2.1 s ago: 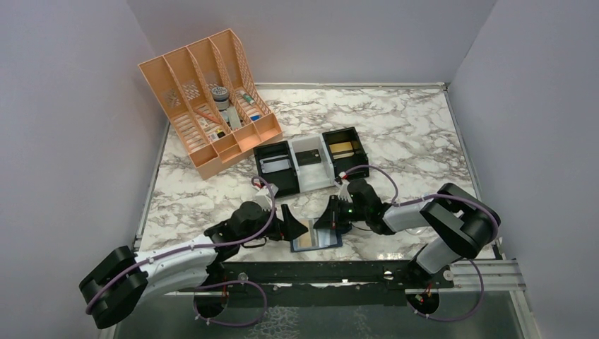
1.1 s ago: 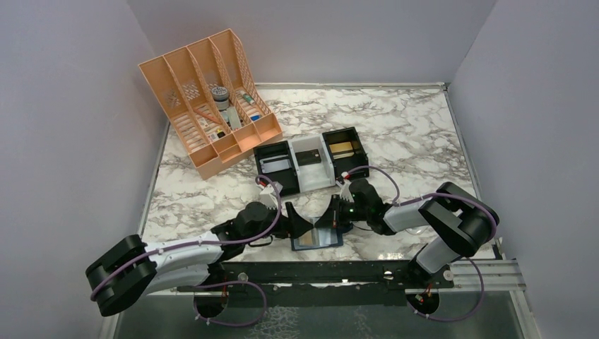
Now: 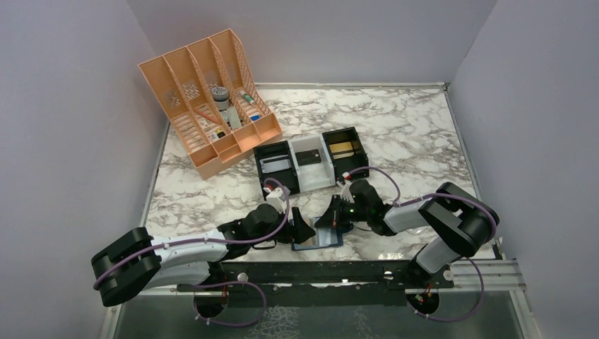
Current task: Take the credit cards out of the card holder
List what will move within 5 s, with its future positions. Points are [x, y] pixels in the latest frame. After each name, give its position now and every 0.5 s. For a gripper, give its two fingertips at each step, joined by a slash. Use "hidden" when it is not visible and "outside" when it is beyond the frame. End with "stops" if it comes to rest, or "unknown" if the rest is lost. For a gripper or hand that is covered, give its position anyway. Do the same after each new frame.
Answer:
gold credit card: [305, 236] [306, 235] [306, 234] [308, 234] [332, 234] stops
robot's left gripper: [300, 231]/[315, 232] [303, 229]/[316, 231] [304, 233]/[310, 233] [311, 232]/[320, 233] [328, 231]/[340, 234] [318, 228]/[331, 232] [308, 223]/[322, 225] [307, 226]/[323, 229] [323, 228]/[335, 231] [327, 232]/[334, 233] [329, 232]/[334, 234]
robot's right gripper: [316, 225]/[316, 225] [316, 225]/[316, 225] [316, 223]/[319, 224] [332, 208]/[337, 208] [347, 208]/[354, 209] [341, 213]/[348, 213] [330, 227]/[336, 225] [331, 234]/[335, 234] [335, 228]/[339, 229] [340, 229]/[343, 229] [341, 229]/[344, 230]

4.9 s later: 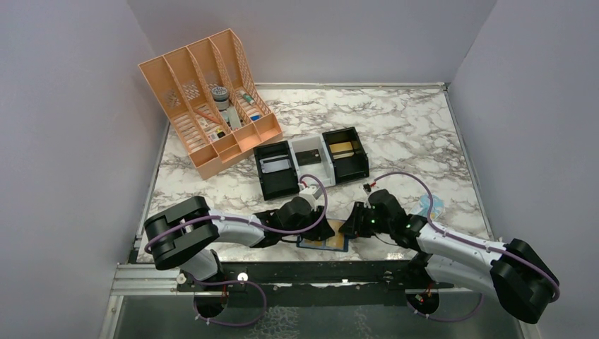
robot's left gripper: [329, 232]/[334, 234] [329, 233]/[332, 233] [328, 232]/[330, 232] [329, 231]/[330, 231] [328, 231]/[328, 231] [328, 231]/[328, 231] [327, 231]/[329, 231] [326, 232]/[329, 233] [328, 232]/[328, 232] [324, 231]/[324, 231] [323, 230]/[323, 230]

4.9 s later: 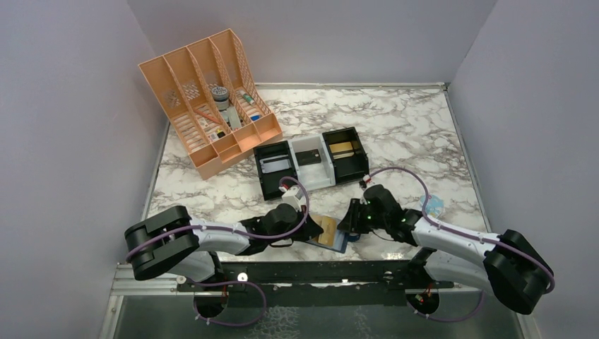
blue card holder: [323, 231] [323, 231] [323, 231] [323, 230] [322, 230] [322, 229] [321, 226] [322, 217] stops
gold credit card: [328, 231] [328, 231] [328, 231] [328, 229] [322, 222] [315, 215] [308, 209] [305, 210] [308, 206] [310, 199] [313, 197]
gold credit card: [314, 229] [314, 229] [314, 229] [314, 228] [313, 227] [313, 226] [313, 224] [314, 217] stops
robot's left gripper: [323, 230]/[323, 230] [324, 230]/[324, 230] [325, 231]/[326, 231] [327, 229]/[327, 229] [318, 220]/[318, 220] [313, 212]/[313, 212] [305, 207]/[305, 207] [300, 211]/[300, 211] [305, 207]/[305, 207] [305, 198]/[305, 198] [307, 197]/[307, 197]
robot's right gripper: [339, 226]/[342, 226] [334, 230]/[338, 230] [334, 231]/[337, 231] [335, 229]/[338, 229] [334, 215]/[338, 214] [330, 248]/[332, 247] [321, 246]/[324, 244] [327, 226]/[331, 224] [341, 186]/[354, 187] [343, 190]/[348, 189] [339, 189]/[340, 189]

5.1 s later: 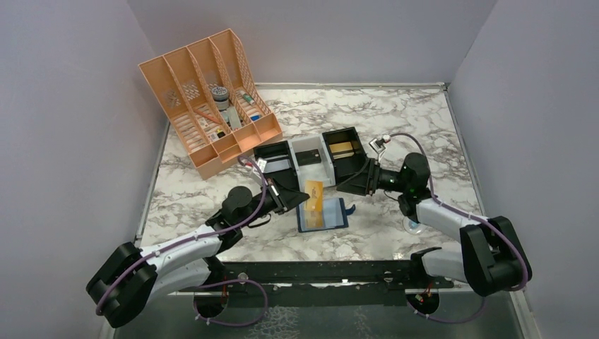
gold credit card: [314, 197] [321, 188] [325, 181] [325, 180] [325, 180] [325, 180] [331, 160] [347, 144] [341, 146] hidden hidden
robot's left gripper: [309, 195]/[309, 195] [317, 182]/[317, 182] [319, 179]/[319, 179] [320, 179]/[320, 179] [320, 178]/[320, 178] [319, 180]/[319, 180] [307, 183]/[317, 179] [292, 180]/[310, 176] [274, 182]/[297, 178] [269, 184]/[292, 179] [267, 183]/[290, 178]
robot's right gripper: [338, 188]/[338, 188] [329, 188]/[329, 189] [327, 183]/[327, 184] [327, 182]/[327, 183] [327, 181]/[327, 181] [327, 181]/[327, 181] [331, 162]/[331, 162] [352, 142]/[352, 142] [344, 144]/[344, 144] stops

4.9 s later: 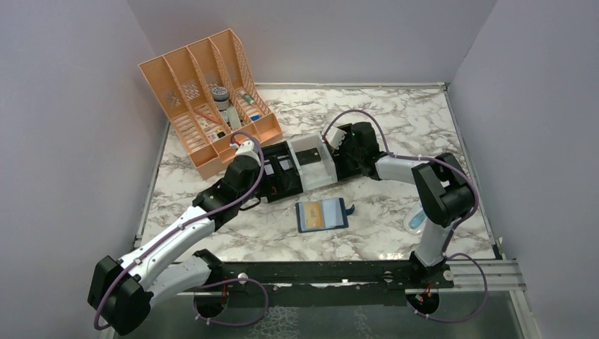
robot's left gripper: [267, 182]/[291, 177] [267, 185]/[290, 179] [267, 186]/[290, 180] [270, 186]/[292, 180] [273, 186]/[295, 181] [286, 196]/[304, 194] [300, 205]/[313, 205] [301, 207]/[313, 207] [310, 214]/[319, 214] stops
robot's right gripper: [342, 141]/[342, 141] [338, 149]/[341, 143] [337, 150]/[341, 140] [337, 139]/[347, 133] [324, 178]/[329, 177] [325, 206]/[330, 208] [317, 210]/[321, 211] [320, 213]/[323, 214] [325, 219]/[328, 220] [326, 216]/[328, 217] [322, 211]/[325, 212]

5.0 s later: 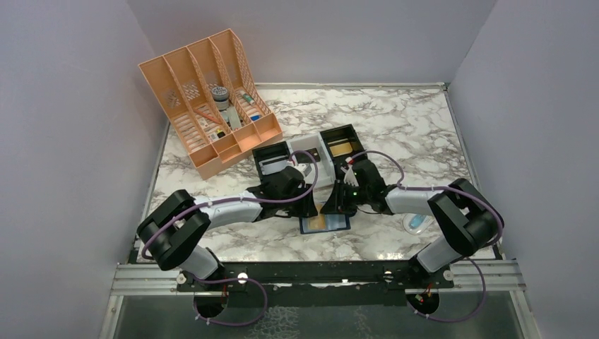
robot's right gripper: [322, 211]/[325, 212] [324, 219]/[326, 219] [326, 223]/[328, 223] [319, 208]/[321, 209] [323, 218]/[324, 219] [323, 224]/[323, 224] [323, 223]/[323, 223] [327, 221]/[327, 221] [325, 220]/[327, 221] [327, 213]/[333, 215] [333, 210]/[338, 211]

